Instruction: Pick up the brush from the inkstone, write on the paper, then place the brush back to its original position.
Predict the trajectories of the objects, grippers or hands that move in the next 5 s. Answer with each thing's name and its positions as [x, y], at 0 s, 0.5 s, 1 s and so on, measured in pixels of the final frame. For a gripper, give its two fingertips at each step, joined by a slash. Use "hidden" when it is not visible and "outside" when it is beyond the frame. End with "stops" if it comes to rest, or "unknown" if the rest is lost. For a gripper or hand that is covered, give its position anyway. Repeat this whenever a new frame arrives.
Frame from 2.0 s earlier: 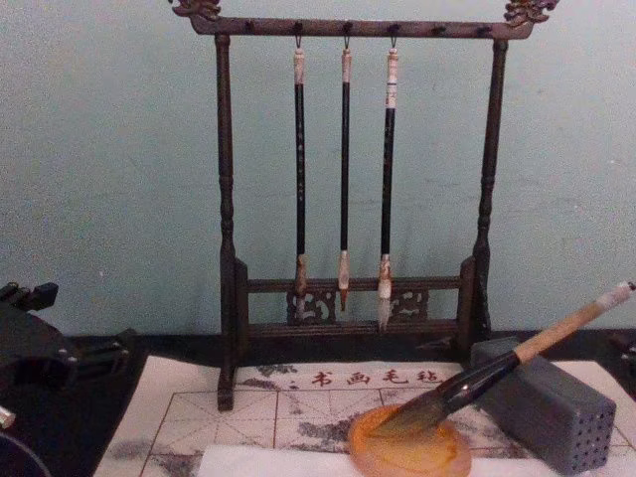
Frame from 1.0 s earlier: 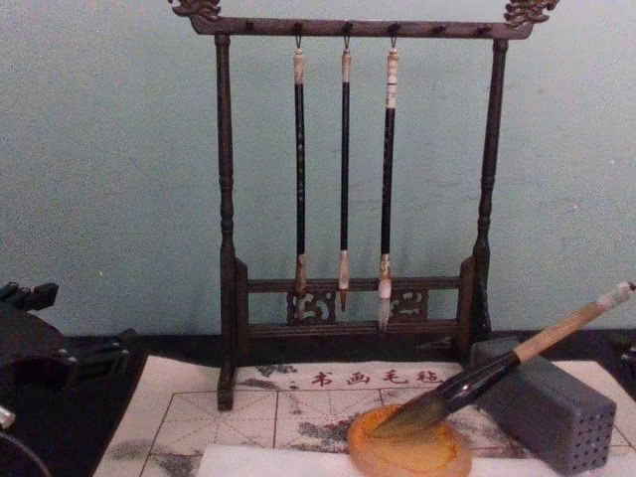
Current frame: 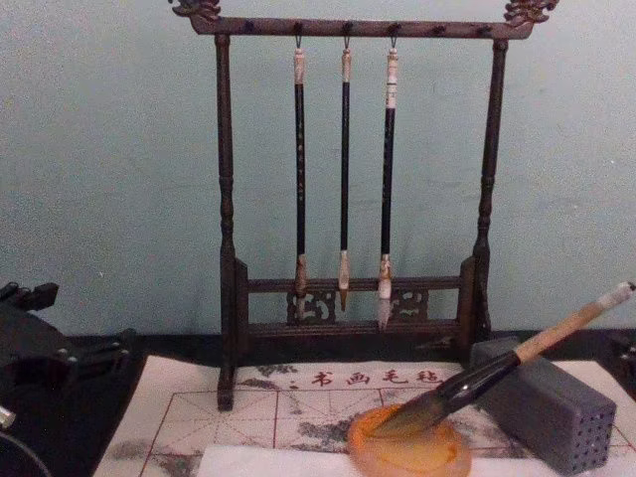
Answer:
robot's right gripper: [618, 339]/outside [618, 339]/outside [616, 339]/outside [604, 359]/outside [593, 332]/outside [585, 312]/outside [573, 300]/[626, 348] [563, 294]/[610, 348] [551, 285]/[594, 342] [551, 286]/[592, 348] [547, 284]/[587, 346]

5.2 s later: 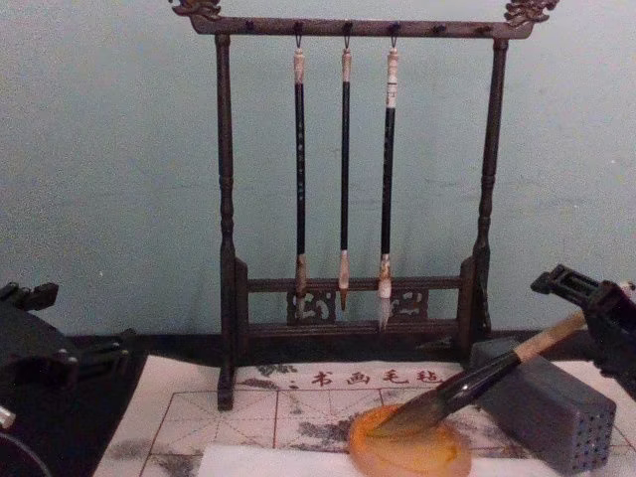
large calligraphy brush with wooden handle: [496, 365] [496, 365] [496, 365] [496, 365] [497, 365] [494, 347] [495, 323] [502, 309] [510, 294] [492, 306] [496, 304]
robot's right gripper: [545, 282]/[585, 344] [545, 282]/[584, 343] [549, 291]/[577, 334] [561, 307]/[570, 321] [562, 308]/[570, 320] [563, 288]/[571, 301] [559, 254]/[567, 266] [567, 222]/[576, 231] [558, 213]/[567, 219] [531, 232]/[541, 238] [535, 228]/[546, 233]

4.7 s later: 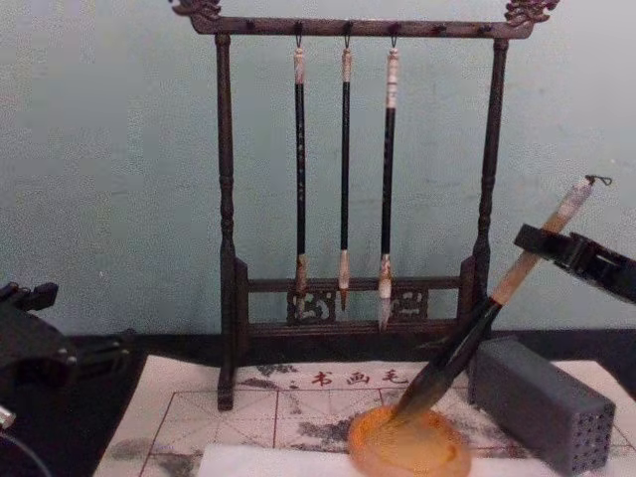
large calligraphy brush with wooden handle: [487, 310] [502, 300] [499, 285] [496, 270] [458, 291] [408, 321] [368, 342] [349, 350] [340, 361] [348, 368] [361, 369]
robot's right gripper: [528, 233]/[539, 239] [542, 224]/[554, 229] [558, 189]/[569, 193] [548, 177]/[557, 181] [515, 203]/[524, 207] [443, 225]/[453, 226] [394, 255]/[405, 254] [373, 262]/[385, 259] [364, 273]/[376, 269] [369, 282]/[381, 279] [383, 285]/[395, 281]

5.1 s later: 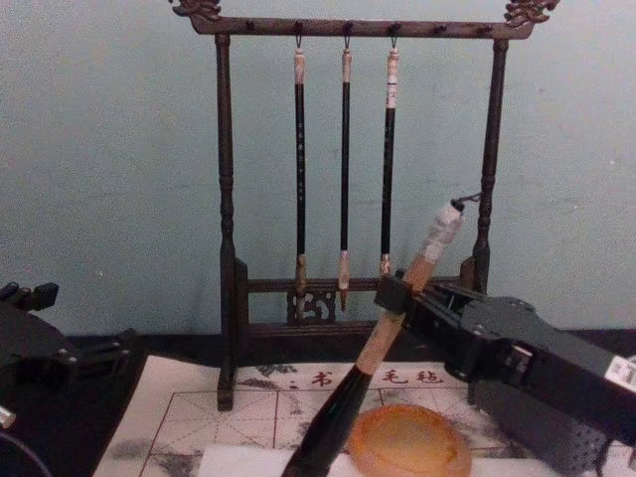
large calligraphy brush with wooden handle: [365, 369] [387, 365] [410, 350] [446, 319] [482, 287] [491, 319] [491, 337] [488, 343] [486, 349] [487, 352] [487, 355]
robot's right gripper: [388, 282]/[400, 278] [411, 280]/[423, 276] [439, 262]/[450, 258] [512, 170]/[521, 175] [543, 196]/[551, 206] [547, 253]/[555, 263] [545, 273]/[554, 284] [543, 280]/[552, 292] [544, 290]/[552, 302] [545, 295]/[554, 307] [541, 291]/[555, 310]

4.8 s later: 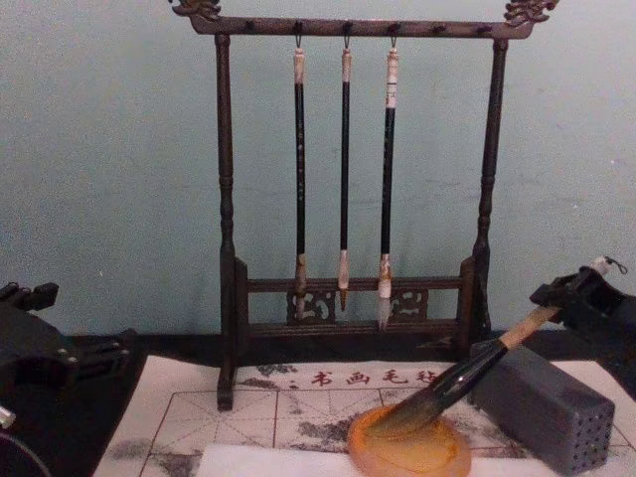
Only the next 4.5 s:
robot's right gripper: [545, 295]/[554, 306] [534, 283]/[559, 317] [526, 271]/[569, 329] [546, 278]/[590, 337] [584, 291]/outside [565, 319]/[634, 332] [542, 387]/[615, 359] stops

